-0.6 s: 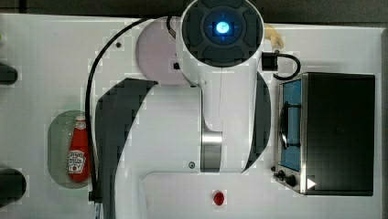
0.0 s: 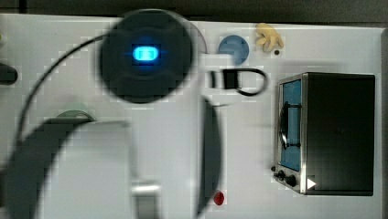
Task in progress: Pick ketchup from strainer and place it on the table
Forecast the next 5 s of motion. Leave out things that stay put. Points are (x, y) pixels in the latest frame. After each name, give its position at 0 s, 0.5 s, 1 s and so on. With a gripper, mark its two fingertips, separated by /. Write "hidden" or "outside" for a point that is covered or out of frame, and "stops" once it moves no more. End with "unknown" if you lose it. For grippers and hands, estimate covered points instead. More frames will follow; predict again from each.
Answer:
red ketchup bottle: hidden hidden (79, 151) (79, 151) (79, 151) (79, 151) (78, 150) (72, 145) (60, 123) (63, 99) hidden
gripper: (192, 114)/(157, 87) (96, 127)/(58, 116) (52, 159)/(16, 159) (66, 157)/(35, 157) (84, 165)/(56, 163) (89, 161)/(63, 158) (85, 157)/(66, 155) (82, 160)/(63, 157) (50, 135)/(25, 130) (99, 98)/(74, 91) (212, 86)/(193, 76)

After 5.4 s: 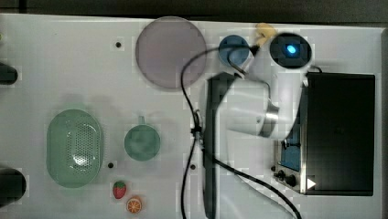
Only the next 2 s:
gripper: (258, 107)/(240, 95) (236, 133)/(220, 124) (216, 125)/(192, 115) (224, 105)/(198, 94) (244, 76)/(212, 53)

